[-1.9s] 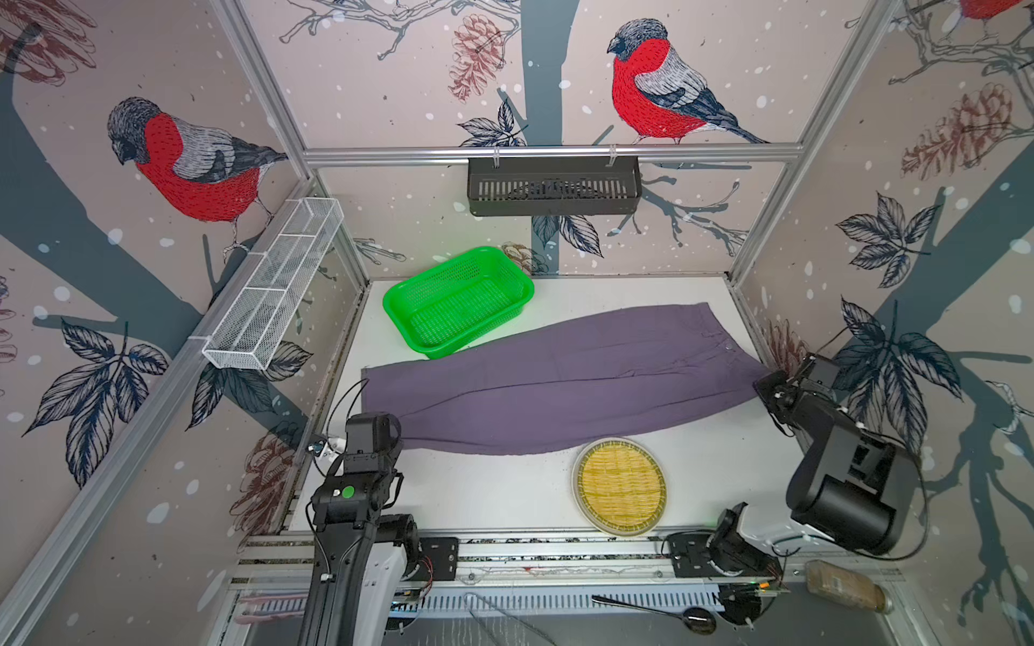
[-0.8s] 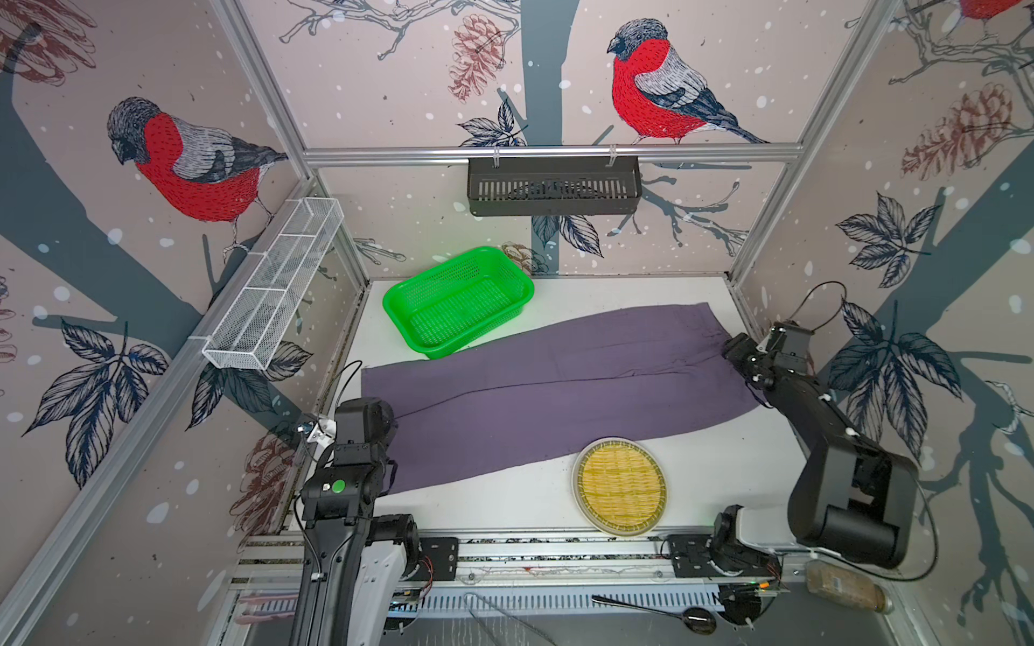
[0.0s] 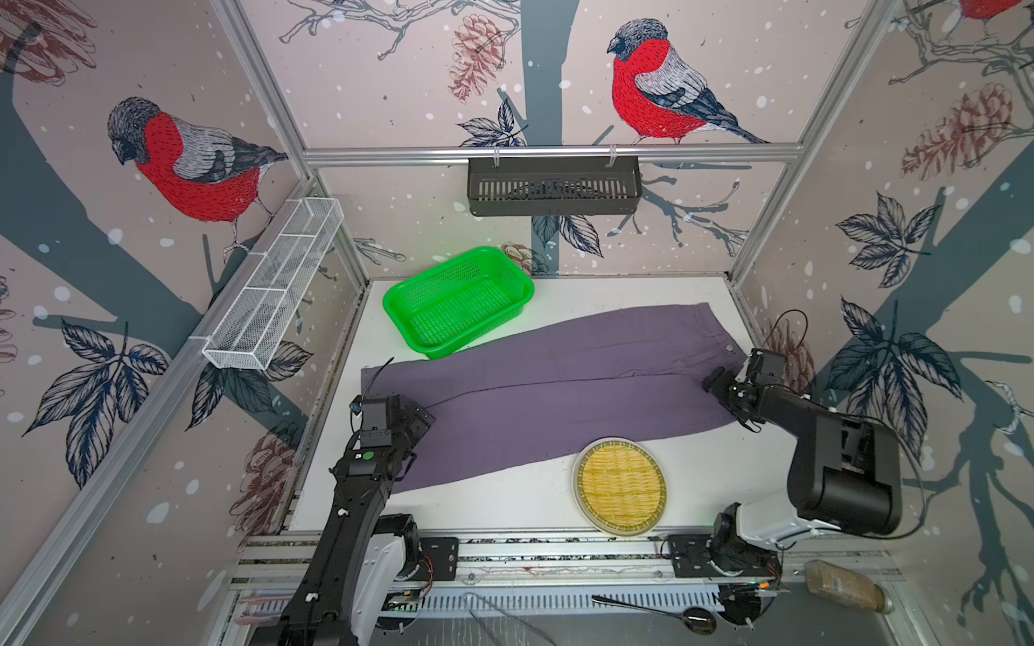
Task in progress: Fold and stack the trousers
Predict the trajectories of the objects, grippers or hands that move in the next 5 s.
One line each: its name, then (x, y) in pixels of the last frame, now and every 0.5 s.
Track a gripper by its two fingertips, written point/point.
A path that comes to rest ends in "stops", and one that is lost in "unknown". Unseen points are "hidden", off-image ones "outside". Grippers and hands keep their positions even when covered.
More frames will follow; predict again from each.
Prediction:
robot's left gripper: (399, 440)/(423, 411) (386, 403)/(409, 377) (358, 384)/(373, 360) (361, 380)/(374, 359) (363, 377)/(372, 362) (364, 376)/(368, 371) stops
robot's right gripper: (707, 378)/(728, 398) (707, 337)/(730, 354) (694, 306)/(719, 321) (679, 294)/(703, 307) (675, 300)/(699, 313) (674, 300)/(698, 312) (678, 282)/(698, 294) (682, 297)/(700, 306) (681, 303)/(697, 311) (679, 290)/(696, 299) (676, 296)/(690, 304)

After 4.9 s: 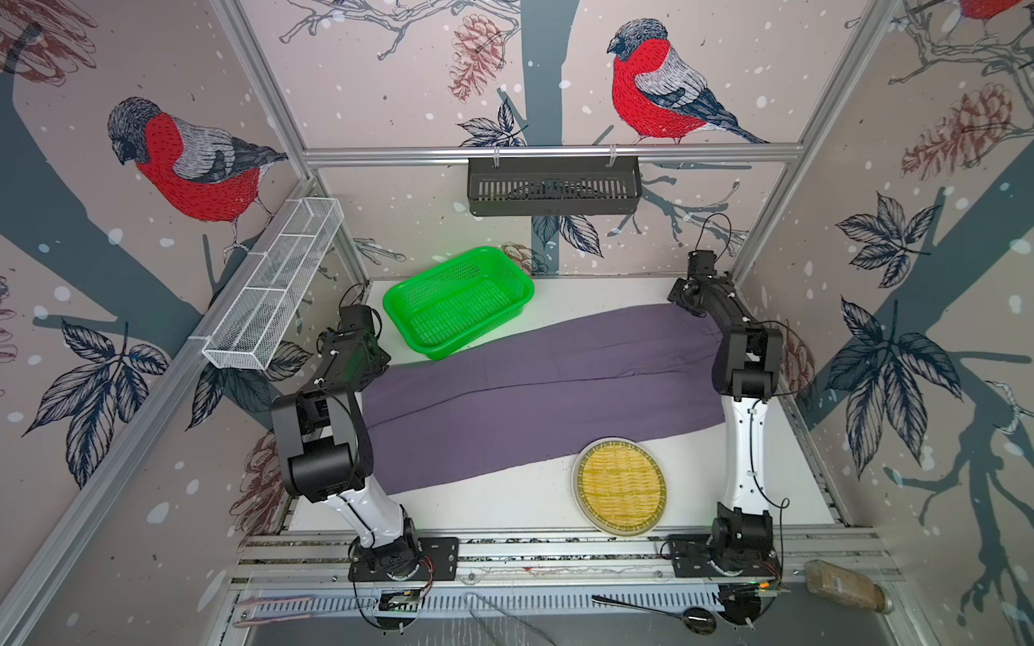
purple trousers: (554, 394) (554, 394) (554, 393) (553, 389) (553, 384) (553, 392) (547, 416) stops
robot's left gripper: (364, 375)/(365, 373) (364, 375)/(365, 373) (361, 369)/(362, 368) (339, 375)/(340, 373) (324, 352)/(326, 350) (323, 366)/(325, 364) (337, 422)/(339, 419) (363, 454)/(364, 452) (369, 462)/(370, 460) (370, 470)/(371, 467) (361, 479)/(366, 462)
robot's right gripper: (676, 292)/(691, 301) (677, 297)/(689, 303) (680, 297)/(681, 298) (693, 282)/(694, 283) (713, 272)/(714, 273) (734, 292)/(735, 293) (751, 339)/(752, 340) (748, 368)/(749, 370) (746, 373)/(747, 374) (746, 370)/(749, 377) (750, 358)/(759, 375)

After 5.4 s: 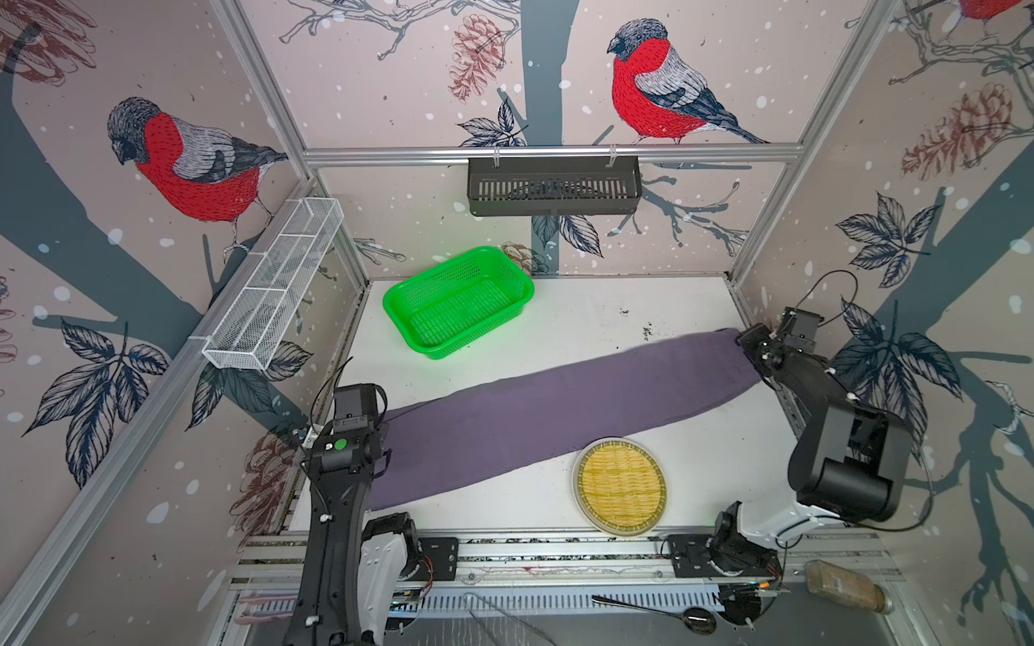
robot's left gripper: (353, 465)/(366, 433) (413, 456)/(431, 430) (407, 448)/(426, 426) (373, 421)/(398, 400) (345, 413)/(375, 397) (353, 419)/(380, 408) (347, 427)/(377, 411) (341, 437)/(368, 413) (350, 447)/(372, 420) (369, 456)/(384, 438) (375, 447)/(377, 445)
robot's right gripper: (741, 332)/(754, 350) (688, 350)/(704, 364) (683, 353)/(701, 367) (685, 344)/(705, 359) (675, 331)/(697, 343) (666, 330)/(687, 341) (664, 328)/(684, 339) (664, 325)/(685, 335) (665, 325)/(687, 334) (665, 323)/(687, 332) (642, 328)/(662, 335)

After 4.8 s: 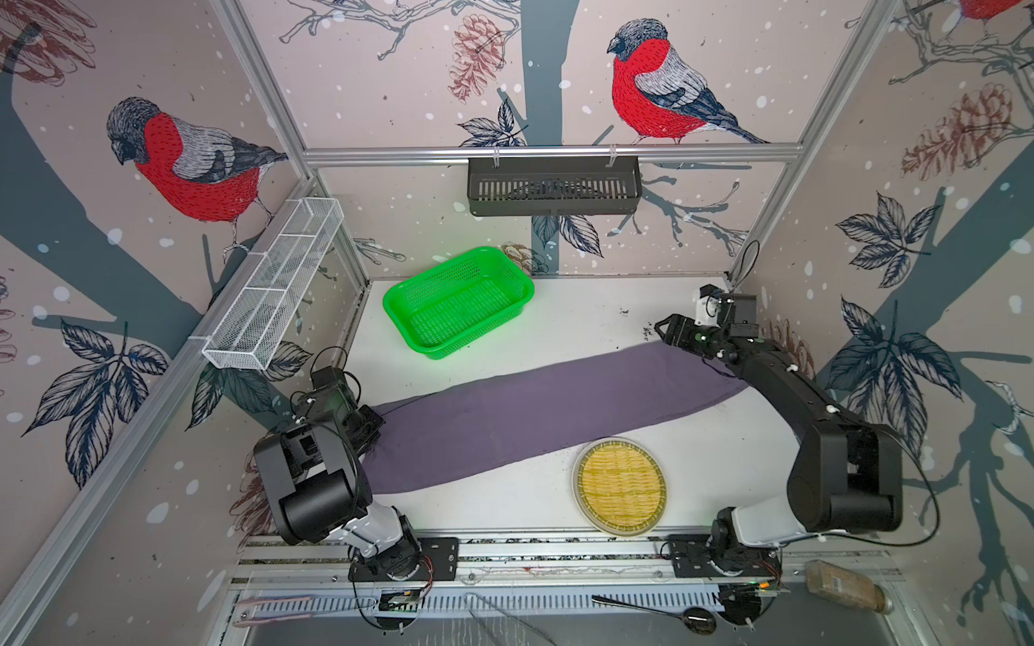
purple trousers: (545, 409) (545, 405) (545, 401) (564, 398) (601, 394) (614, 390) (619, 389) stops
robot's left gripper: (375, 450)/(378, 447) (367, 419)/(369, 417) (368, 411)/(371, 409) (418, 388)/(420, 386) (501, 376)/(502, 374) (562, 367)/(564, 365) (598, 351)/(600, 349) (615, 359)/(617, 358) (617, 348)/(637, 339) (537, 385)/(559, 379) (521, 403)/(540, 396)
robot's right gripper: (656, 325)/(677, 333) (634, 332)/(653, 338) (634, 330)/(653, 336) (634, 332)/(653, 338) (638, 336)/(657, 342) (643, 337)/(662, 345) (645, 338)/(664, 345) (646, 339)/(665, 346) (650, 336)/(670, 344) (605, 349)/(622, 350) (567, 387)/(581, 385)

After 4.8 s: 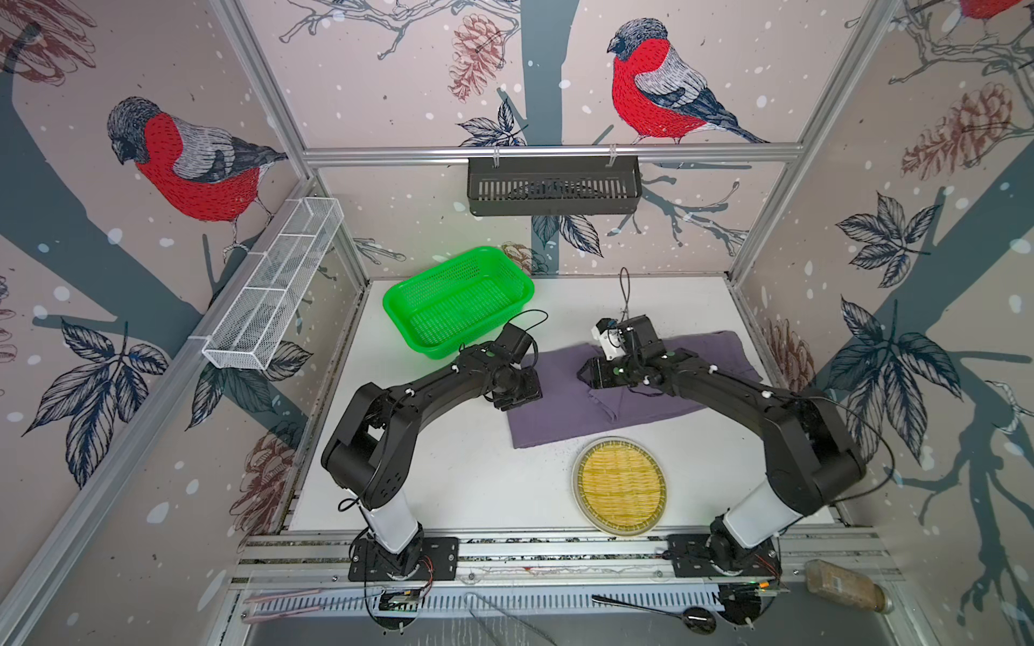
robot's left gripper: (521, 401)/(541, 394) (522, 408)/(540, 402) (524, 408)/(543, 402) (520, 396)/(541, 392) (511, 404)/(533, 401) (514, 405)/(535, 402) (514, 407)/(535, 403) (512, 411)/(533, 408) (513, 413)/(534, 410) (512, 405)/(533, 402) (500, 410)/(520, 405)
robot's right gripper: (578, 373)/(593, 372) (576, 397)/(591, 394) (626, 396)/(643, 394) (629, 383)/(645, 383) (619, 374)/(631, 374) (615, 361)/(625, 361) (610, 362)/(617, 362) (613, 355)/(614, 355) (625, 362)/(630, 362) (627, 358)/(633, 358) (609, 362)/(628, 361)

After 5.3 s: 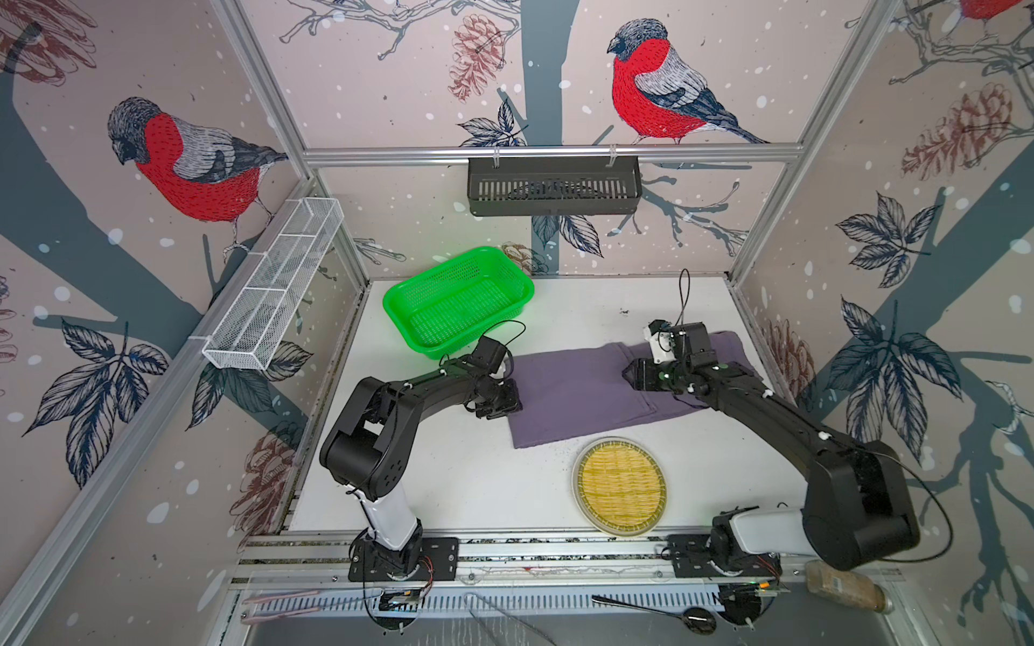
purple trousers: (625, 388) (604, 386) (540, 387) (520, 391) (540, 391) (551, 391) (558, 391) (564, 391) stops
robot's left gripper: (509, 412)/(522, 408) (502, 394)/(504, 394) (427, 381)/(429, 380) (417, 359)/(419, 358) (524, 361)/(526, 360) (568, 363)/(570, 362) (592, 368)/(594, 368) (606, 367)/(609, 367) (589, 350)/(606, 350) (518, 373)/(539, 372) (504, 389)/(523, 386)
robot's right gripper: (622, 371)/(642, 372) (633, 365)/(653, 367) (632, 362)/(652, 365) (626, 360)/(648, 362) (627, 361)/(649, 363) (633, 359)/(654, 361) (635, 359)/(656, 361) (635, 359)/(656, 363) (637, 357)/(658, 360) (586, 382)/(607, 374) (575, 404)/(595, 386)

